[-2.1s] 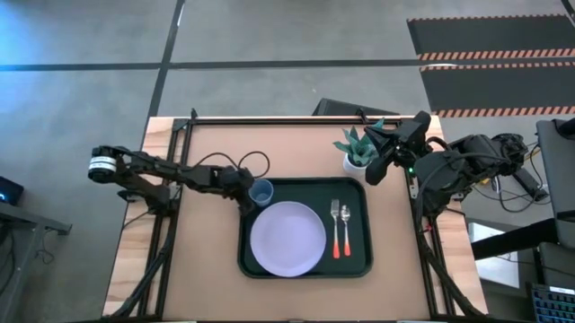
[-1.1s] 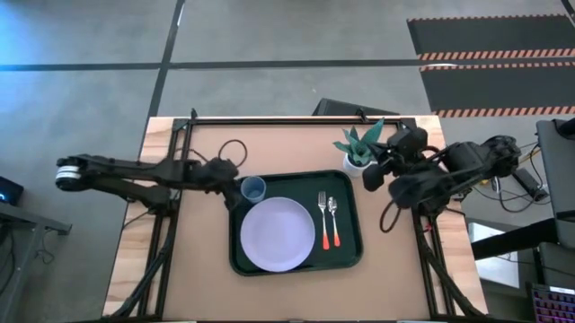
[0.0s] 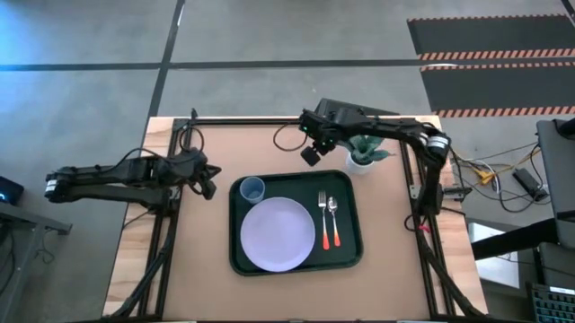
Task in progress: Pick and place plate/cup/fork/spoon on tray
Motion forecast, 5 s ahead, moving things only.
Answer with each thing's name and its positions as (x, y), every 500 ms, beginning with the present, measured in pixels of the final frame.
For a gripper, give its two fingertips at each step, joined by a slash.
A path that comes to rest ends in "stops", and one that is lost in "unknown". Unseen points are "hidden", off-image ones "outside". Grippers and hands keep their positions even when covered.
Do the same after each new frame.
robot's left gripper: (219, 167)/(219, 167) (220, 169)/(220, 169) (221, 169)/(221, 169) (221, 169)/(221, 169) (221, 169)/(221, 169) (221, 169)/(221, 169) (224, 185)/(224, 185) (211, 180)/(211, 180) (206, 199)/(206, 199) (207, 199)/(207, 199) (220, 198)/(220, 198)
robot's right gripper: (321, 146)/(321, 146) (321, 154)/(321, 154) (326, 169)/(326, 169) (324, 171)/(324, 171) (310, 154)/(310, 154) (318, 121)/(318, 121) (347, 135)/(347, 135) (366, 168)/(366, 168) (382, 201)/(382, 201) (377, 203)/(377, 203) (373, 200)/(373, 200)

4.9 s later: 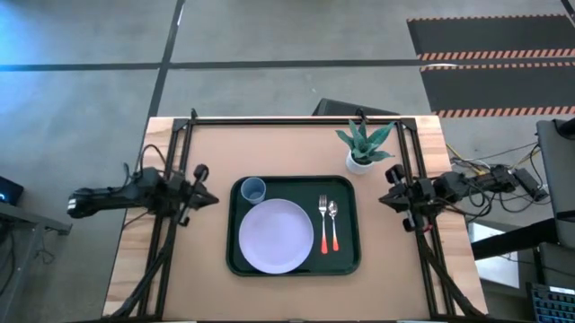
robot's left gripper: (216, 200)/(216, 200) (228, 188)/(228, 188) (230, 187)/(230, 187) (229, 193)/(229, 193) stops
robot's right gripper: (374, 202)/(374, 202) (365, 189)/(365, 189) (362, 195)/(362, 195) (365, 212)/(365, 212) stops

